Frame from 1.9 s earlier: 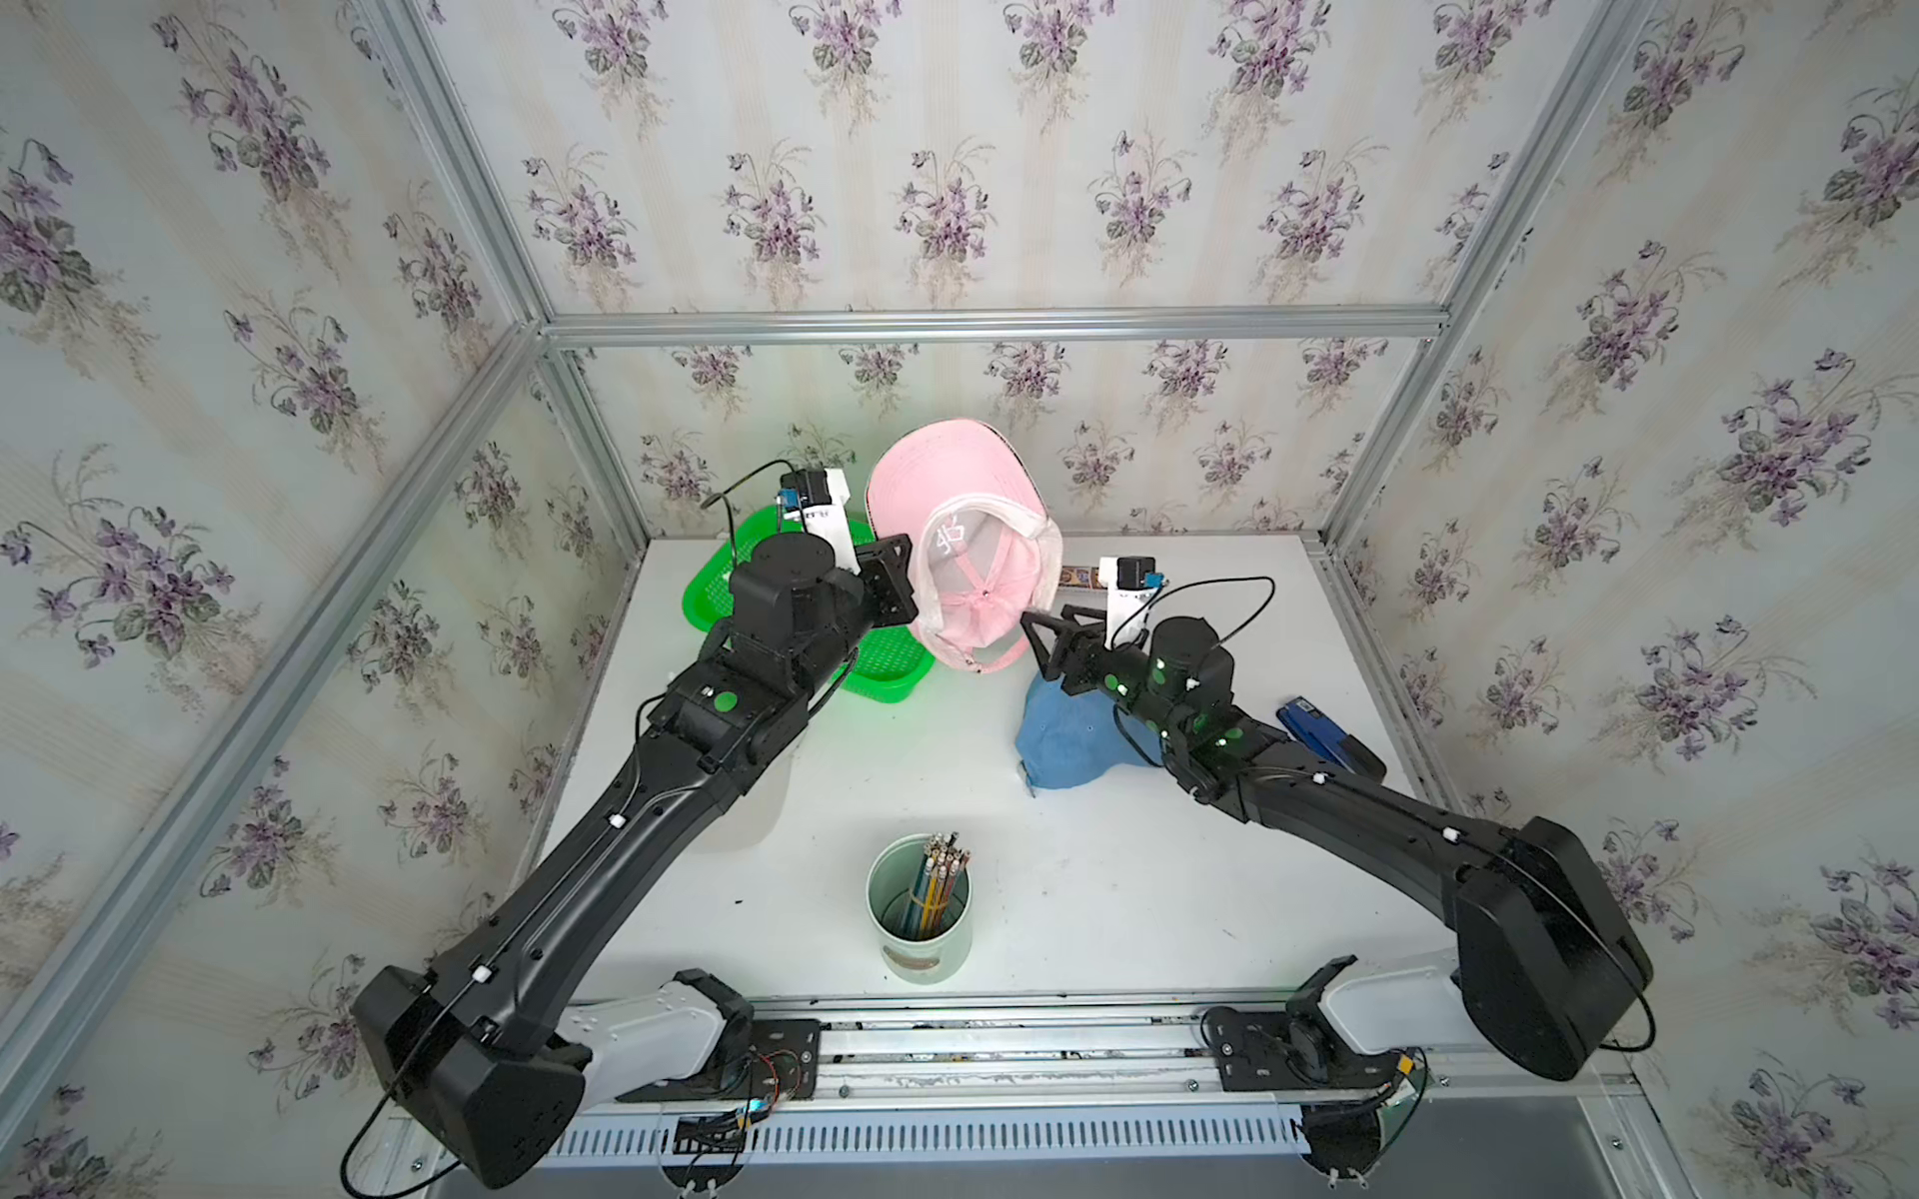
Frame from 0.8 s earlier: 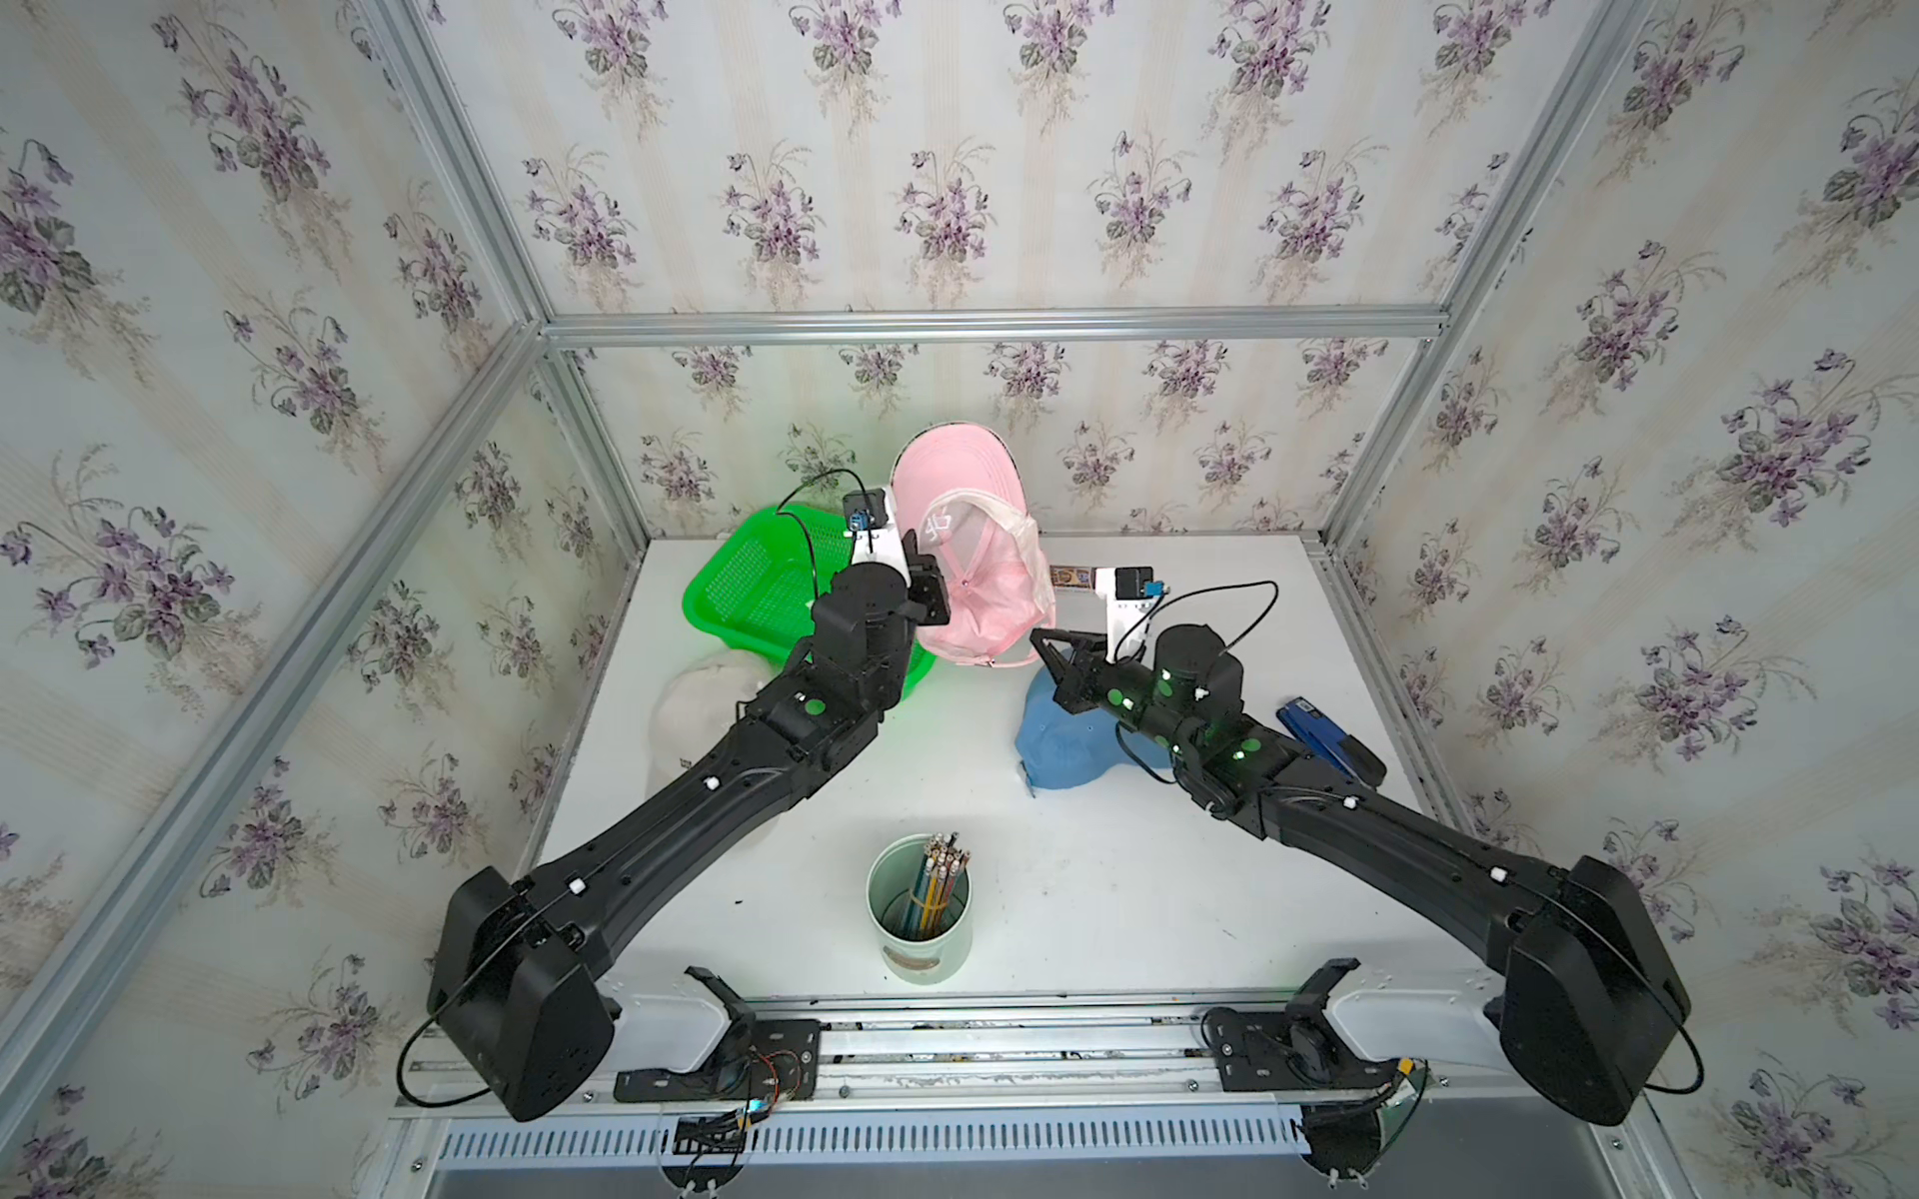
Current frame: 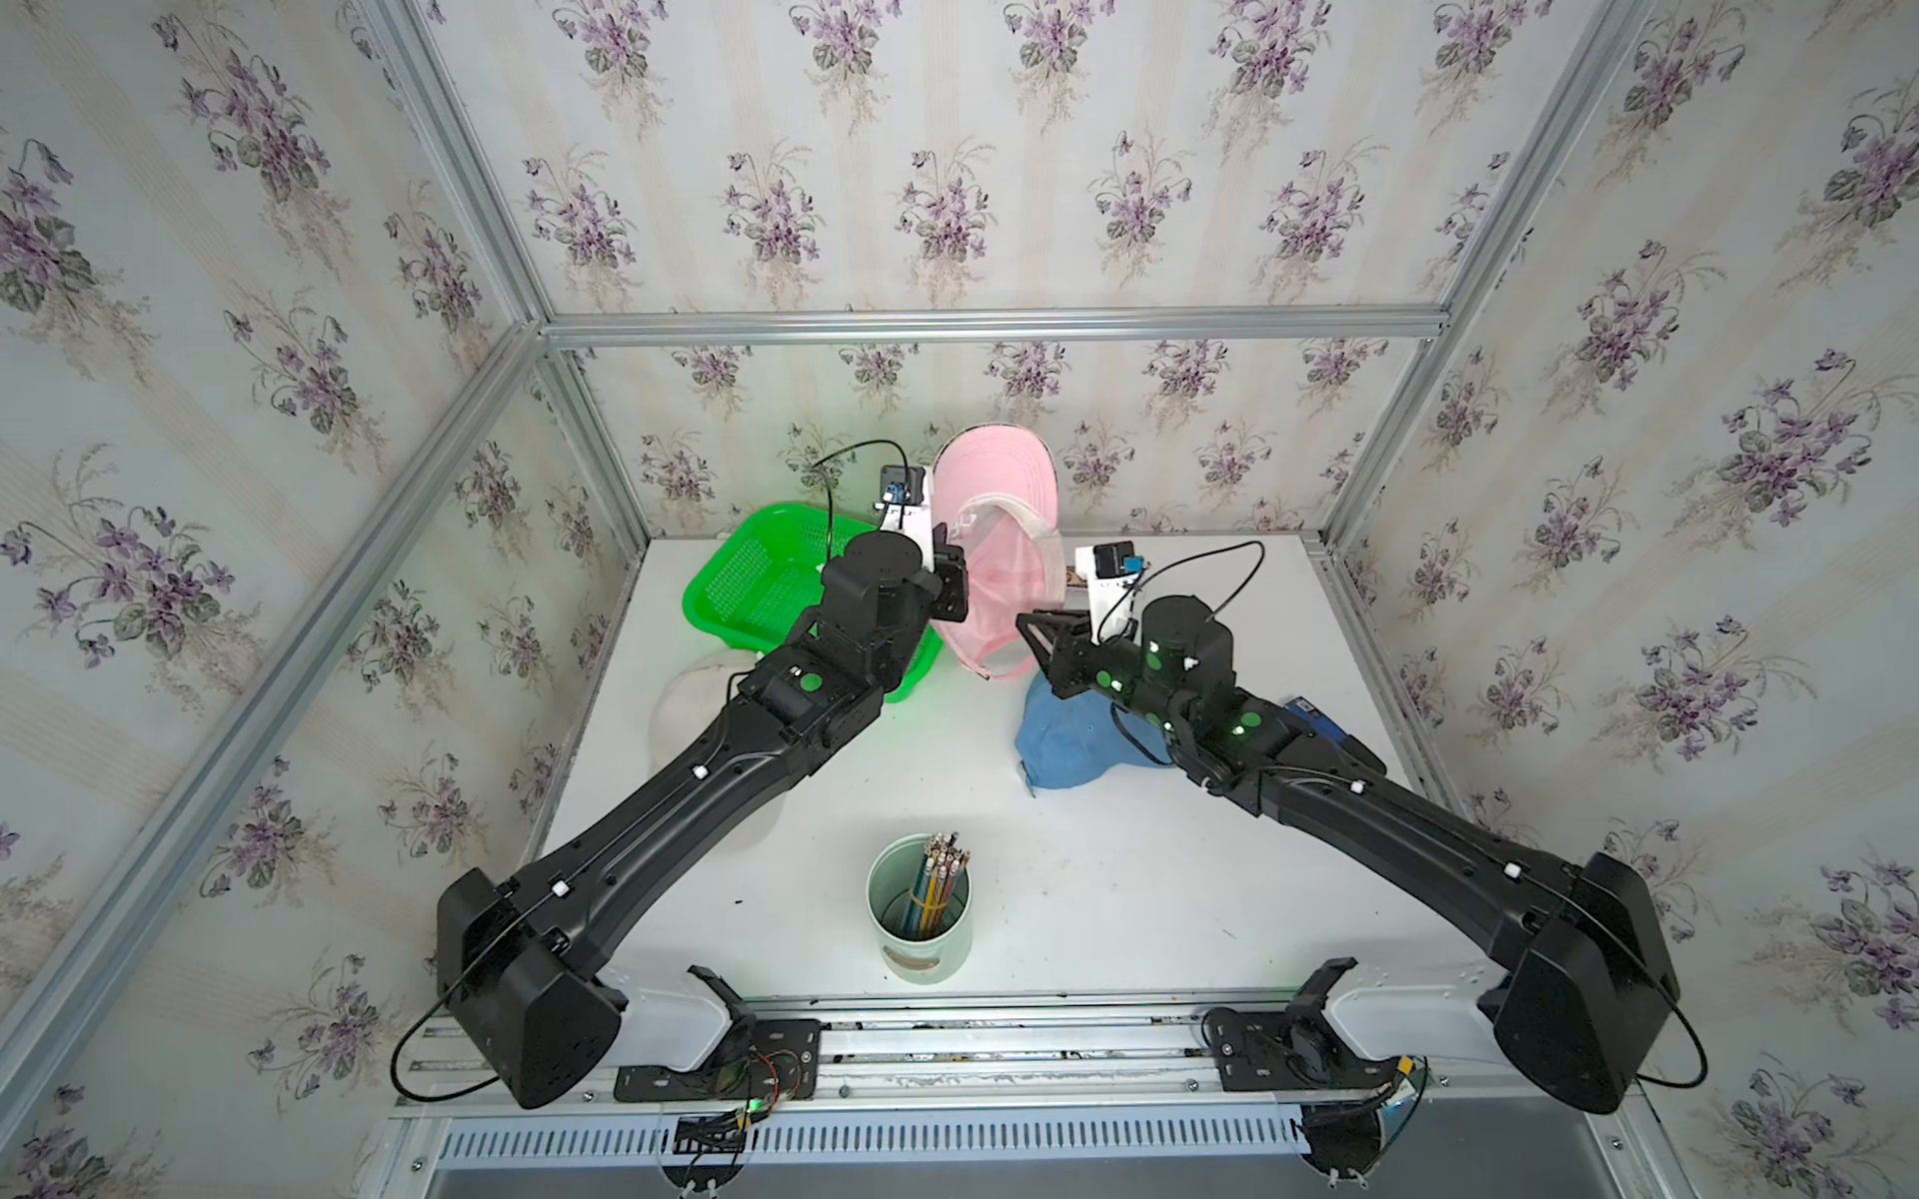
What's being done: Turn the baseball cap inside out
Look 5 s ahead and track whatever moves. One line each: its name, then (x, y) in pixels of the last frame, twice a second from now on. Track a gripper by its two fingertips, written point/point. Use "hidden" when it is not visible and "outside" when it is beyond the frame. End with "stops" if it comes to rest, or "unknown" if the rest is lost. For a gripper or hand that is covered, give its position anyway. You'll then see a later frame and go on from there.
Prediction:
pink baseball cap: (998, 546) (1007, 549) (978, 549) (978, 555) (987, 567) (983, 568) (980, 569) (974, 564) (985, 559) (1002, 573) (1031, 623)
robot's left gripper: (938, 527)/(944, 527) (955, 539)/(960, 539) (920, 535)/(926, 535) (921, 539)/(927, 539) (939, 556)/(945, 556) (930, 559)/(936, 558) (913, 549)/(919, 549) (931, 560)/(936, 560) (927, 547)/(933, 547) (950, 541)/(955, 544) (985, 575)/(990, 578)
robot's right gripper: (1019, 618)/(1034, 614) (947, 601)/(956, 598) (947, 616)/(977, 603) (969, 579)/(971, 578) (948, 539)/(950, 539) (945, 557)/(969, 550) (1001, 584)/(1006, 582) (981, 591)/(984, 591) (985, 616)/(1020, 607) (1064, 578)/(1118, 564) (1071, 580)/(1120, 562)

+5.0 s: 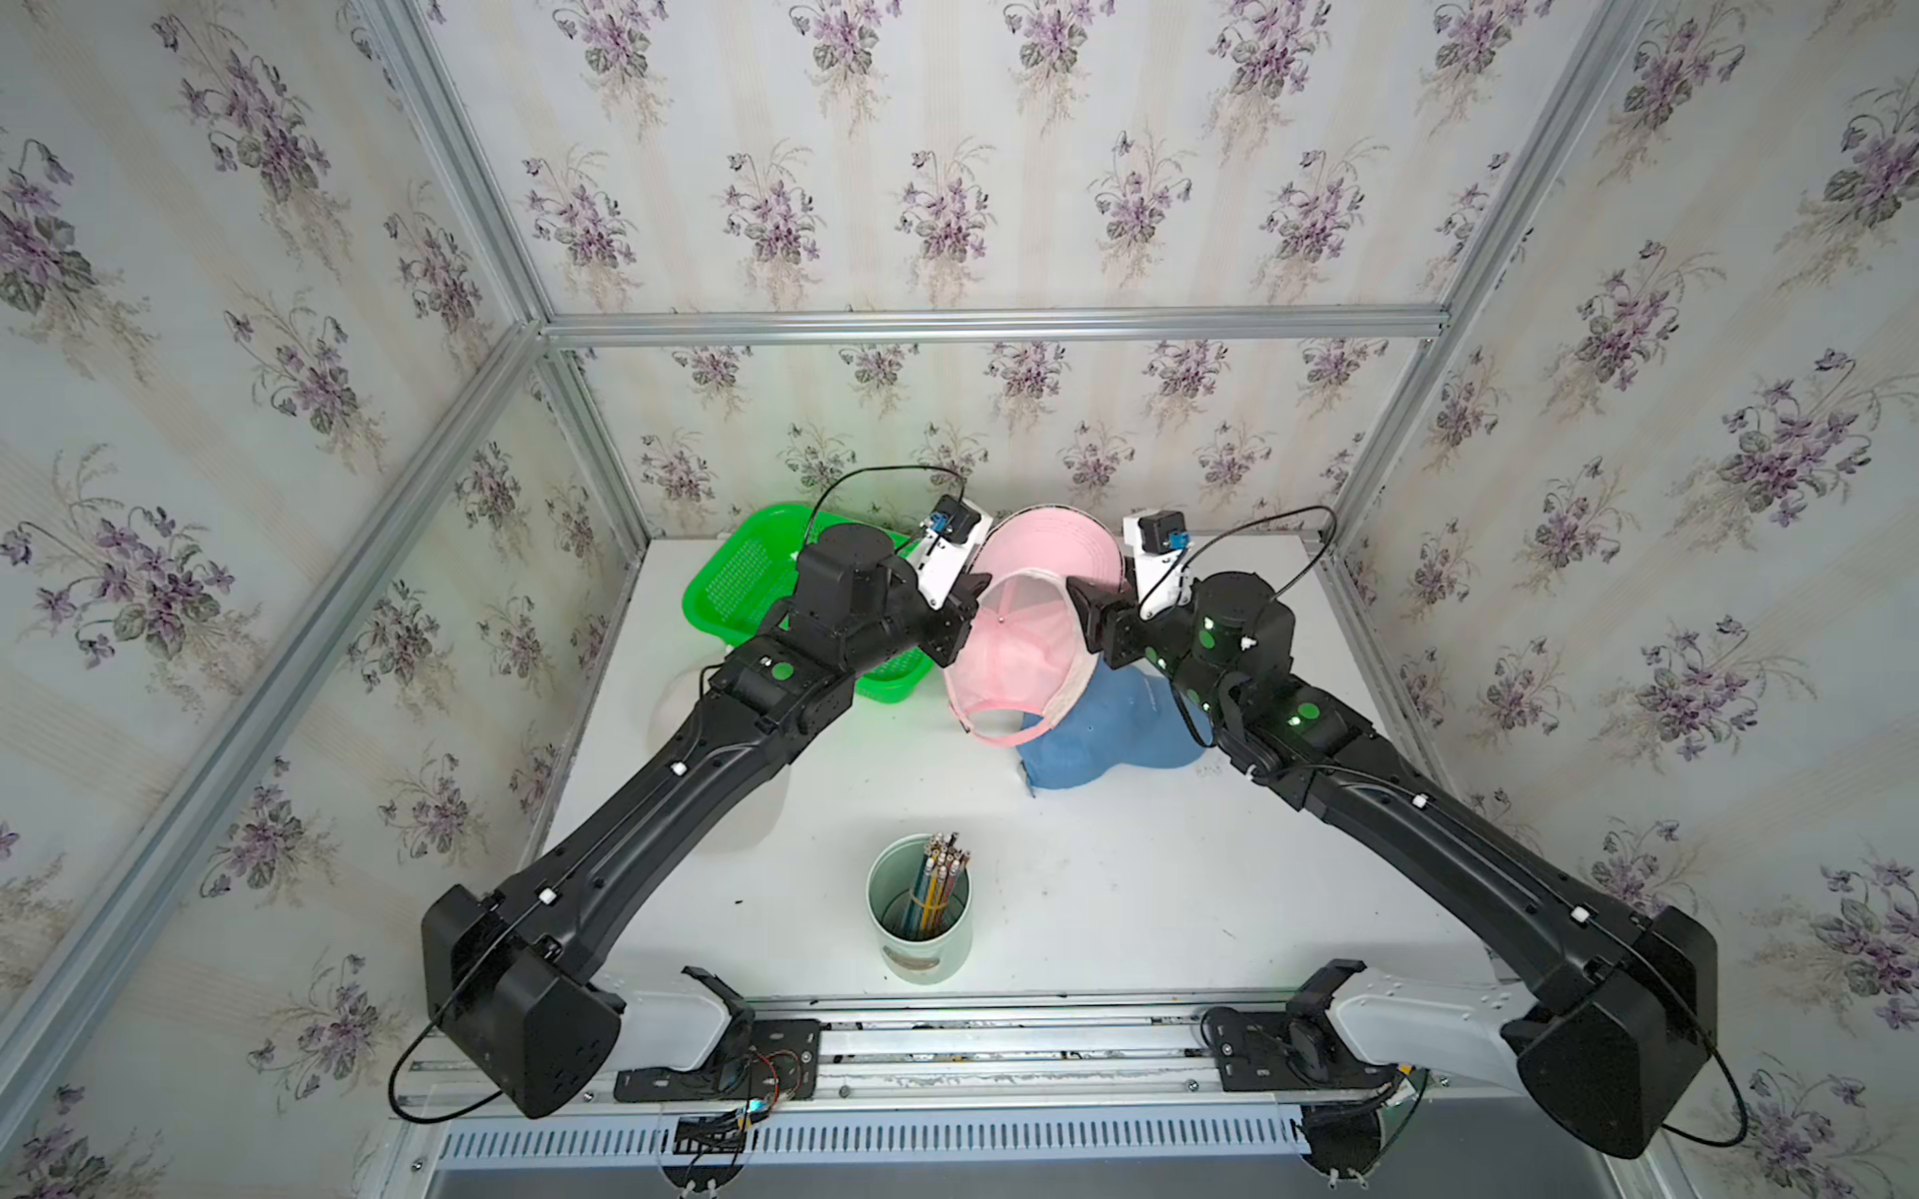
pink baseball cap: (1031, 623) (1028, 623) (1042, 578) (1024, 576) (1006, 574) (997, 569) (989, 564) (956, 551) (886, 528) (831, 509) (834, 507)
robot's left gripper: (985, 575)/(990, 578) (980, 560)/(996, 572) (835, 514)/(922, 522) (877, 586)/(926, 545) (923, 574)/(952, 522) (952, 561)/(956, 551) (944, 547)/(946, 543) (903, 568)/(905, 565) (809, 519)/(811, 515) (763, 508)/(764, 505) (771, 500)/(773, 496)
robot's right gripper: (1071, 580)/(1120, 562) (1079, 586)/(1084, 583) (1102, 560)/(1108, 559) (1057, 575)/(1063, 573) (1011, 591)/(1016, 589) (988, 603)/(993, 600) (993, 630)/(1036, 602) (1069, 576)/(1107, 559) (1012, 645)/(1016, 643) (948, 649)/(950, 649) (931, 657)/(934, 657)

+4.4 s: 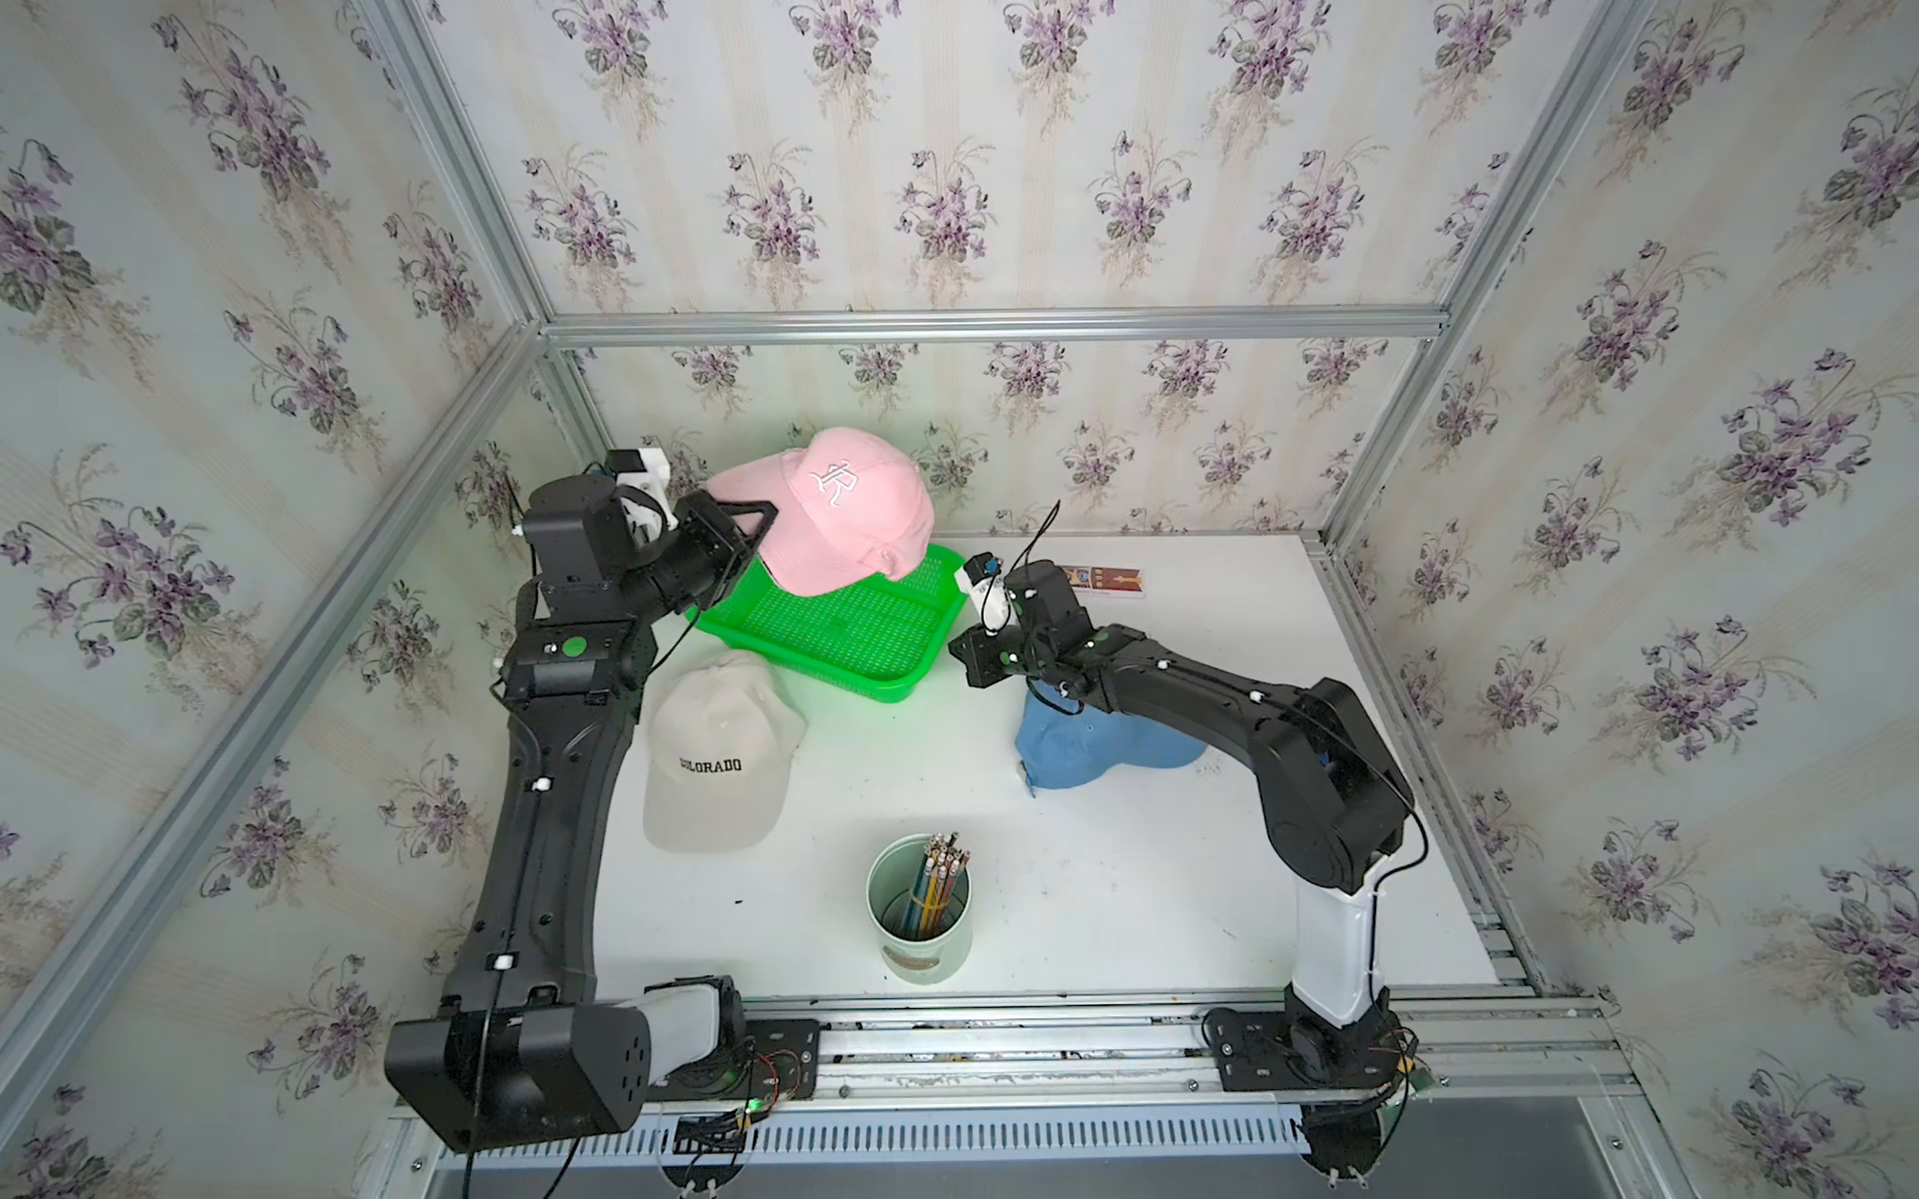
pink baseball cap: (831, 510) (834, 508) (837, 506) (840, 504) (844, 517) (848, 531) (853, 536) (858, 539) (864, 543) (873, 519) (879, 516)
green plastic basket: (828, 599) (816, 595) (804, 590) stops
robot's left gripper: (770, 511)/(772, 507) (773, 500)/(774, 496) (777, 521)/(778, 518) (773, 519)/(773, 514) (775, 543)/(775, 537) (787, 542)/(788, 536) (810, 552)/(810, 546) (826, 562)/(826, 556) (810, 555)/(810, 549) (820, 537)/(819, 531) (824, 538)/(823, 532)
robot's right gripper: (951, 647)/(954, 646) (940, 662)/(943, 661) (908, 623)/(914, 621) (941, 645)/(951, 640) (913, 593)/(957, 574) (882, 588)/(939, 560) (896, 569)/(925, 554) (925, 586)/(935, 581) (936, 583)/(986, 560) (916, 579)/(973, 551) (935, 534)/(963, 524)

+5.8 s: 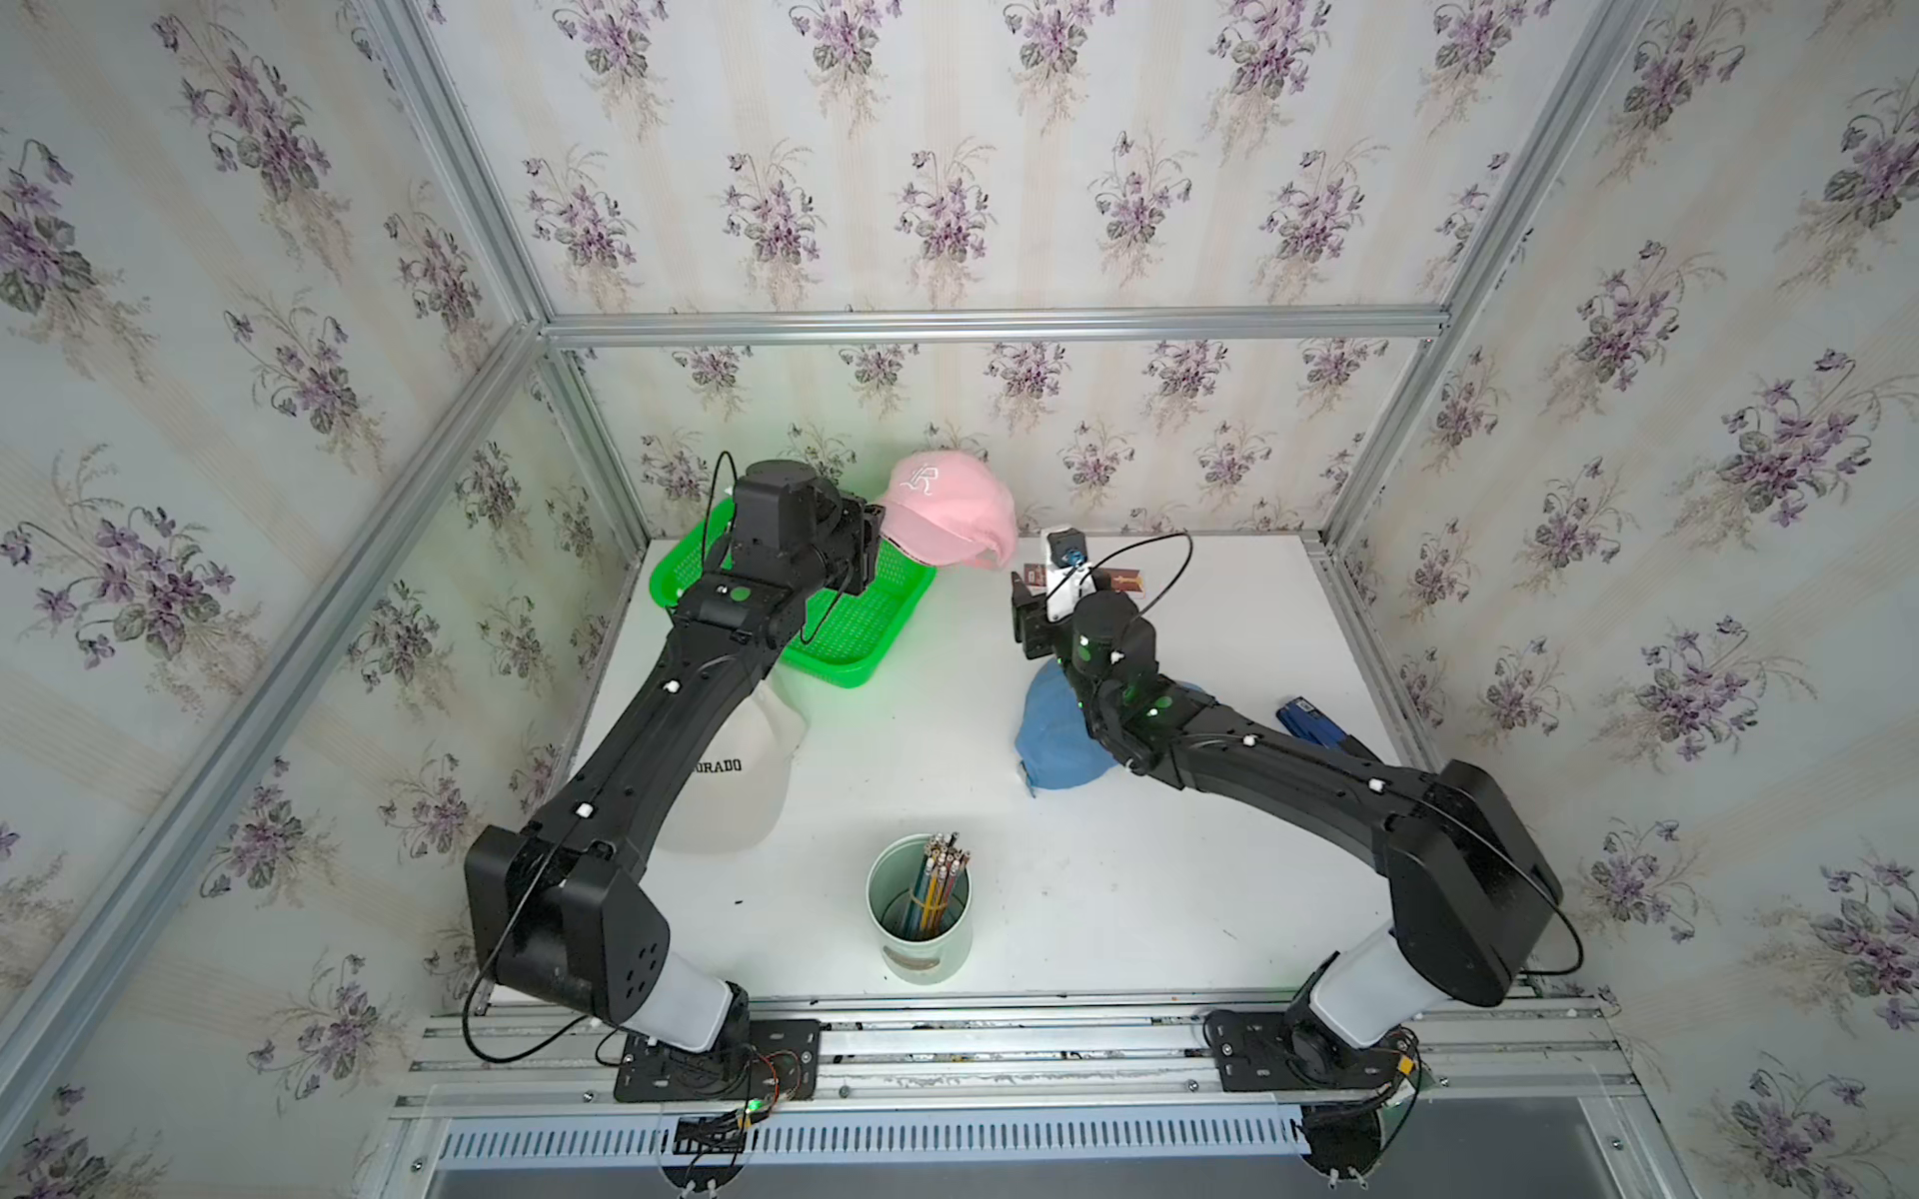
pink baseball cap: (945, 510) (987, 585) (987, 614) (975, 644) (960, 670) (946, 685) (934, 693) (922, 701) stops
robot's left gripper: (882, 514)/(882, 509) (927, 585)/(928, 580) (927, 620)/(928, 616) (916, 653)/(916, 649) (898, 711)/(900, 694) (866, 736)/(882, 696) (850, 749)/(892, 710) (828, 760)/(894, 726) (777, 618)/(859, 611) (717, 647)/(796, 648) (704, 663)/(783, 661)
robot's right gripper: (1015, 574)/(1066, 562) (1075, 555)/(1130, 547) (1060, 568)/(1113, 557) (1047, 573)/(1099, 561) (1024, 578)/(1073, 564) (1018, 580)/(1067, 566) (1003, 578)/(1051, 561) (1005, 574)/(1056, 557) (1084, 579)/(1156, 573) (1247, 661)/(1322, 684) (1243, 684)/(1316, 704)

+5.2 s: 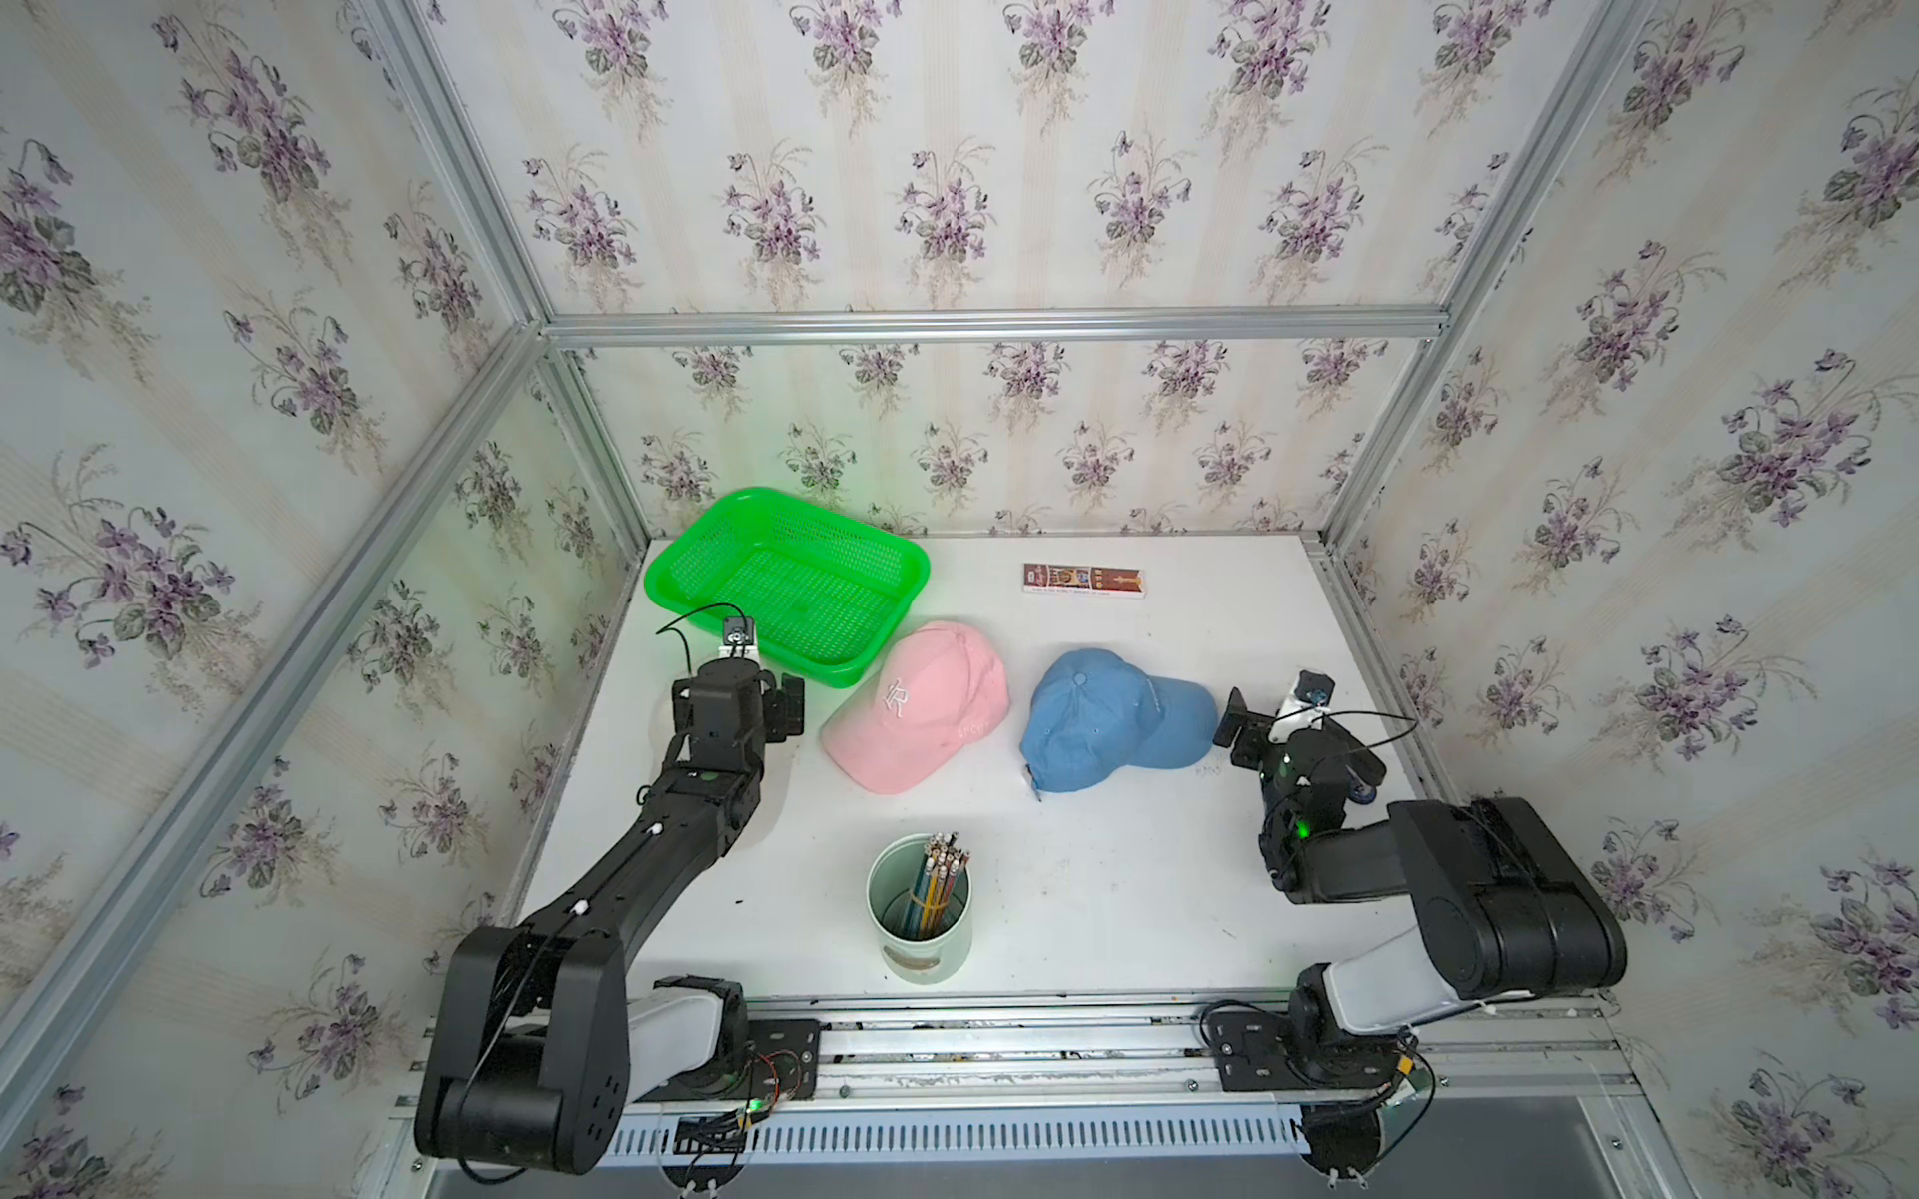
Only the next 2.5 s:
robot's left gripper: (706, 680)/(783, 680) (711, 687)/(787, 689) (737, 696)/(809, 703) (730, 702)/(803, 708) (744, 691)/(815, 702) (736, 688)/(807, 694)

